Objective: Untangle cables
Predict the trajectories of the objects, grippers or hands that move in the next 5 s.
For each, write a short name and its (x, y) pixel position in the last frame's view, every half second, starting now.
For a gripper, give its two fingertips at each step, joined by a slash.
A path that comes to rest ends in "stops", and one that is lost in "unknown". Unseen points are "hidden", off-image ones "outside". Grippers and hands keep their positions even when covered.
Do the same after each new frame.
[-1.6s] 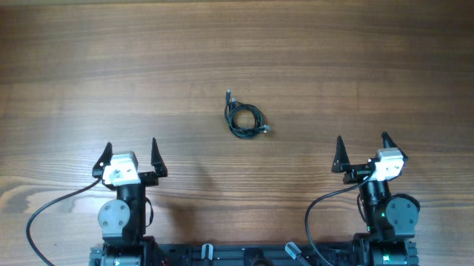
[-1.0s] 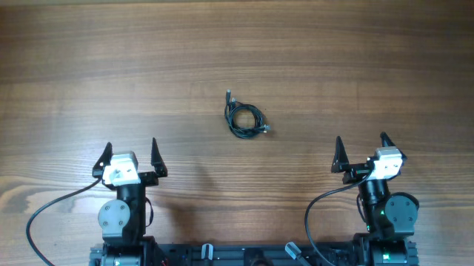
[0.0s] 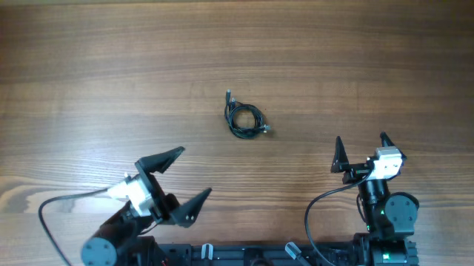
black cable: (245, 119) (245, 119) (245, 119) (245, 119) (245, 119) (245, 119) (245, 112) (246, 100) (246, 88) (276, 95) (287, 89)
black cable: (245, 120) (245, 120) (245, 120) (245, 120) (245, 120) (245, 120) (244, 120) (242, 121) (239, 122) (264, 135) (284, 131)
black cable: (244, 120) (244, 120) (244, 120) (244, 120) (244, 120) (244, 120) (243, 121) (241, 124) (239, 126) (259, 134) (281, 135)
robot's left gripper: (182, 147)/(208, 186) (162, 134)/(188, 121) (159, 126)/(192, 107) (155, 144)/(189, 124) (153, 137)/(186, 116) (154, 137)/(187, 116) (158, 138)/(191, 117) (183, 138)/(211, 115) (207, 135)/(237, 116) (200, 132)/(231, 116) (236, 135)/(265, 121)
robot's right gripper: (339, 137)/(380, 134) (339, 136)/(381, 132) (342, 130)/(379, 119) (256, 138)/(286, 133) (243, 104)/(270, 101) (253, 111)/(260, 110) (258, 118)/(258, 118) (244, 92)/(244, 92) (221, 65)/(221, 65) (306, 4)/(306, 4) outside

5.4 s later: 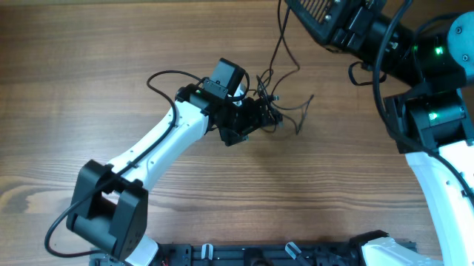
black cable: (280, 66) (280, 100) (279, 98) (279, 95) (296, 86) (324, 75) (395, 85) (387, 78) (400, 72) (355, 69) (307, 77)
black cable: (277, 110) (268, 149) (266, 147) (264, 144) (262, 142) (254, 139) (249, 136) (237, 137) (256, 139) (261, 142) (260, 144)
black cable: (278, 112) (264, 154) (263, 152) (263, 150) (256, 144) (241, 136) (228, 138) (210, 141) (242, 158) (250, 166) (248, 166)
robot's left gripper: (249, 137)/(274, 124) (225, 121)/(243, 98) (245, 138)/(271, 117) (257, 130)/(257, 130) (216, 128)/(216, 128) (206, 131)/(216, 123) (196, 129)/(196, 129) (160, 133)/(160, 133) (225, 128)/(225, 128) (217, 123)/(237, 114) (223, 81)/(244, 56)
robot's right gripper: outside (284, 21)/(284, 21) (283, 20)/(283, 20) (284, 15)/(284, 15) outside outside outside outside outside outside (304, 29)/(304, 29)

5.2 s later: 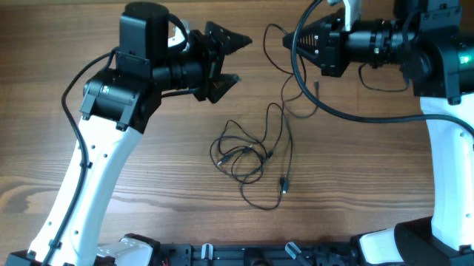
black cable: (287, 80) (280, 90) (273, 92) (268, 90) (241, 64) (206, 50) (203, 65) (161, 64) (120, 63) (92, 58) (84, 47)
robot's left gripper: (238, 77)/(250, 42) (253, 47)/(253, 13) (254, 39)/(253, 24) (257, 32)/(257, 32) outside outside outside outside (51, 65)/(73, 36) (50, 117)/(60, 84) (44, 100)/(45, 90)
robot's right gripper: (285, 41)/(285, 40) (265, 55)/(266, 55) (262, 56)/(262, 55) (260, 57)/(265, 50) (262, 61)/(295, 45) (286, 58)/(329, 54) (287, 58)/(331, 53) (290, 69)/(334, 64) (286, 82)/(327, 79) stops

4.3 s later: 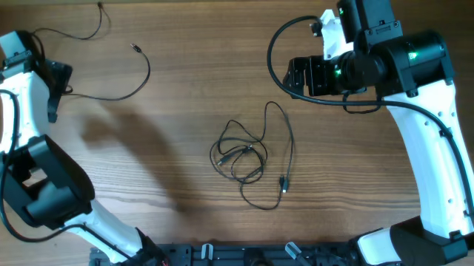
black cable: (95, 63) (87, 51) (79, 40) (84, 37) (92, 34) (91, 31) (82, 35) (68, 41) (71, 38) (74, 35) (70, 38)
robot's left gripper: (50, 113)/(63, 80) (44, 100)/(46, 88) (39, 50)/(39, 50) (38, 78)/(56, 50) (86, 65)/(104, 43) (100, 42)/(110, 35) (12, 32)/(24, 26) (98, 58)/(106, 53) (72, 18)/(88, 6) (48, 78)/(62, 62) (48, 94)/(51, 88)

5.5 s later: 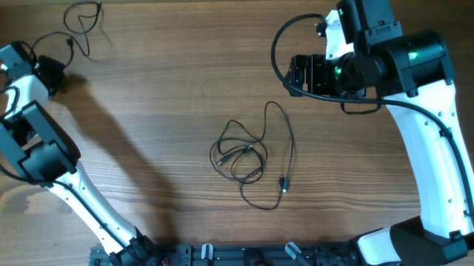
black cable: (260, 145) (260, 145) (260, 145) (267, 133) (286, 103) (292, 87) (279, 89) (283, 90) (293, 88) (296, 85) (291, 83)
black cable: (247, 166) (247, 166) (247, 166) (247, 162) (247, 154) (247, 148) stops
robot's left gripper: (60, 73)/(60, 73) (56, 51)/(66, 16) (182, 126)/(212, 109) (183, 132)/(212, 114) (183, 131)/(212, 113) (183, 130)/(212, 112) (203, 104)/(225, 88) (249, 95)/(274, 121) (282, 75)/(304, 101) (284, 79)/(302, 98) (288, 77)/(305, 97)
robot's right gripper: (286, 82)/(327, 84) (286, 85)/(328, 87) (271, 103)/(305, 108) (256, 123)/(268, 125) (272, 68)/(272, 68) (323, 19)/(323, 19) (289, 22)/(289, 22) (315, 23)/(316, 24) (291, 21)/(291, 21) (316, 9)/(316, 10) (312, 9)/(312, 9)

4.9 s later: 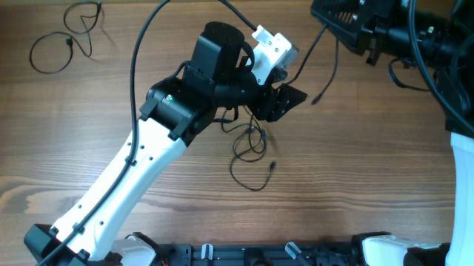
black cable: (291, 83) (293, 83) (279, 89) (265, 95) (197, 78) (129, 62) (89, 72) (67, 99) (61, 114) (66, 121) (70, 124)
robot's left gripper: (288, 77)/(305, 97) (290, 80)/(302, 95) (300, 89)/(300, 89) (287, 59)/(287, 59) outside outside outside (21, 62)/(21, 62) (11, 96)/(12, 93) (44, 126)/(53, 101) (64, 154)/(73, 129)
robot's right gripper: (312, 8)/(312, 9) (312, 8)/(312, 8) (313, 9)/(313, 9) (357, 28)/(384, 63) (357, 48)/(392, 82) (356, 51)/(390, 84) (355, 56)/(390, 88) (353, 58)/(388, 89) (352, 61)/(386, 90) (346, 61)/(381, 88) (342, 66)/(380, 92)

